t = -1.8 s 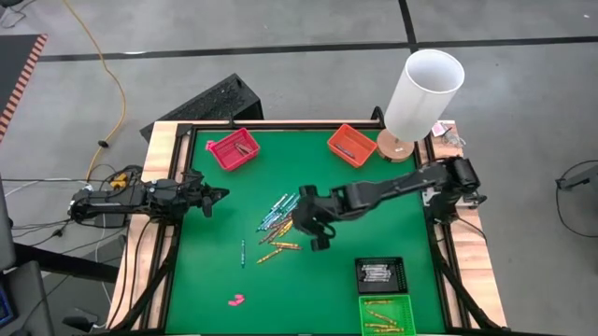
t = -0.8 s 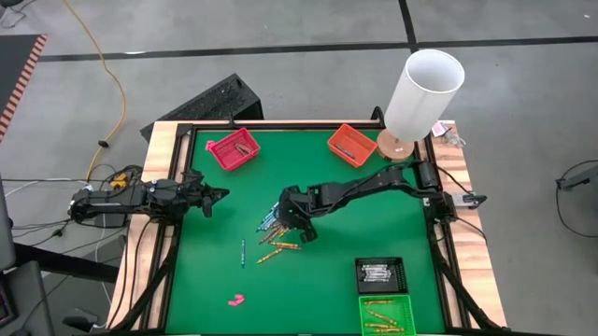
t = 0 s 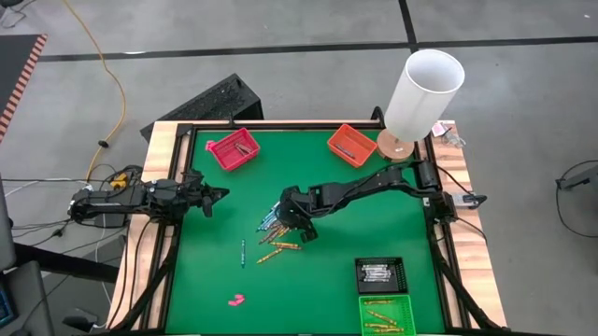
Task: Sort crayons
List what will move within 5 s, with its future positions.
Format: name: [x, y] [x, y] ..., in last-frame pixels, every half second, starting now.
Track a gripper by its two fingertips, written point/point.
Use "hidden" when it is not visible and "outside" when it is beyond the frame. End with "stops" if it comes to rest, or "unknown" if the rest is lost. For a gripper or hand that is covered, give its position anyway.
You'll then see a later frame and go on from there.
gold crayon: [288, 228] [288, 228] [288, 228] [288, 228] [289, 229] [293, 234] stops
robot's right gripper: [289, 223]/[287, 217] [289, 219]/[287, 213] [279, 222]/[278, 215] [287, 232]/[285, 226] [294, 231]/[291, 225] [293, 236]/[290, 230] [294, 239]/[291, 233] [298, 236]/[296, 230] [301, 236]/[299, 231] [300, 232]/[300, 231] [293, 225]/[293, 225]

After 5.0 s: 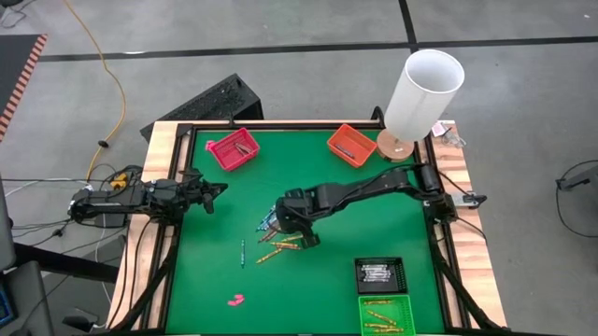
gold crayon: hidden [314, 220] [356, 245] [376, 294] [379, 315] [377, 307] stops
robot's right gripper: [293, 225]/[293, 225] [311, 226]/[311, 226] [366, 244]/[366, 243] [383, 300]/[383, 300] [393, 319]/[393, 319] [386, 313]/[386, 310] [377, 311]/[377, 303] [326, 250]/[327, 243] [295, 242]/[294, 236] [297, 245]/[296, 239] [291, 243]/[290, 237]

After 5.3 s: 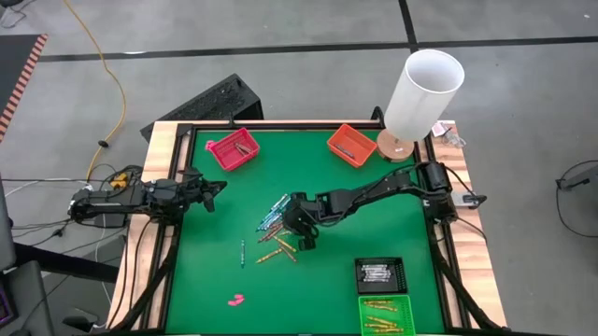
gold crayon: [291, 232] [292, 233] [293, 239] [293, 243] hidden hidden hidden hidden hidden hidden [301, 238]
robot's right gripper: [289, 231]/[288, 225] [292, 230]/[291, 225] [292, 232]/[291, 226] [287, 229]/[287, 223] [286, 240]/[287, 234] [288, 244]/[289, 238] [287, 242]/[289, 236] [286, 247]/[288, 241] [289, 250]/[291, 244] [292, 246]/[293, 245] [297, 231]/[297, 230]

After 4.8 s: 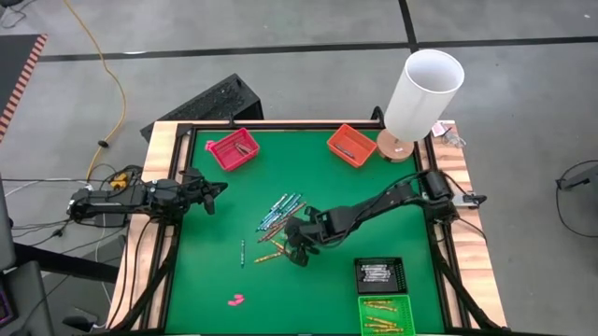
gold crayon: [292, 238] [315, 239] [364, 285] [381, 306] [380, 311] [381, 309] hidden [387, 309] stops
robot's right gripper: [293, 238]/[293, 238] [318, 241]/[318, 240] [369, 288]/[369, 288] [387, 310]/[387, 310] [388, 318]/[388, 317] [384, 320]/[386, 313] [335, 255]/[336, 248] [304, 215]/[303, 209] [299, 216]/[297, 211] [302, 209]/[300, 204] [304, 211]/[302, 206]

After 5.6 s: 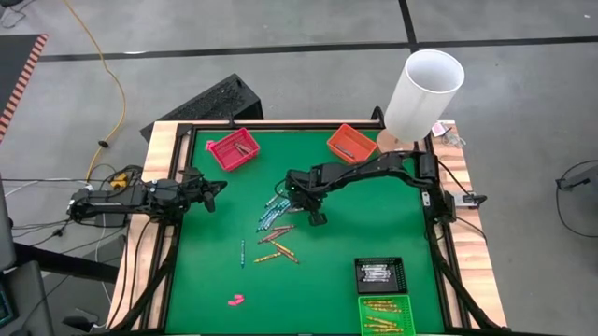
pink crayon: [297, 209] [273, 176] [249, 143] [239, 141] [237, 143] [241, 147] stops
silver crayon: [274, 198] [272, 196] [270, 194] [270, 194] [270, 194] [270, 194] [270, 194] [270, 194] [269, 193] [266, 192] [262, 188]
robot's right gripper: [304, 209]/[304, 208] [274, 180]/[274, 180] [249, 143]/[249, 143] [238, 139]/[238, 139] [240, 144]/[241, 143] [239, 152]/[240, 148] [262, 185]/[261, 181] [265, 201]/[263, 196] [271, 198]/[269, 194] [265, 190]/[263, 186] [267, 190]/[266, 185]

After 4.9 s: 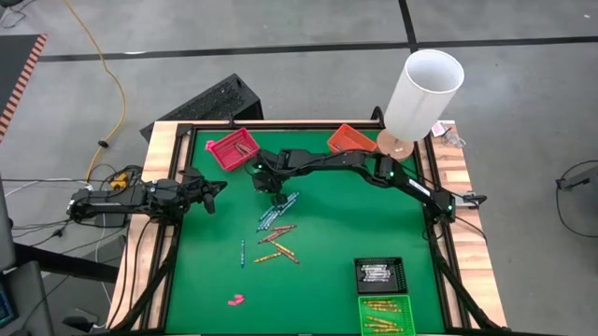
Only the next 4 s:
silver crayon: [264, 190] [252, 177] hidden hidden hidden hidden hidden [387, 248] [378, 262]
robot's right gripper: [265, 189]/[264, 184] [261, 181]/[262, 176] [251, 173]/[254, 169] [259, 177]/[262, 174] [259, 184]/[259, 184] [283, 192]/[283, 192] [325, 215]/[325, 215] [388, 238]/[388, 238] [381, 272]/[381, 272]

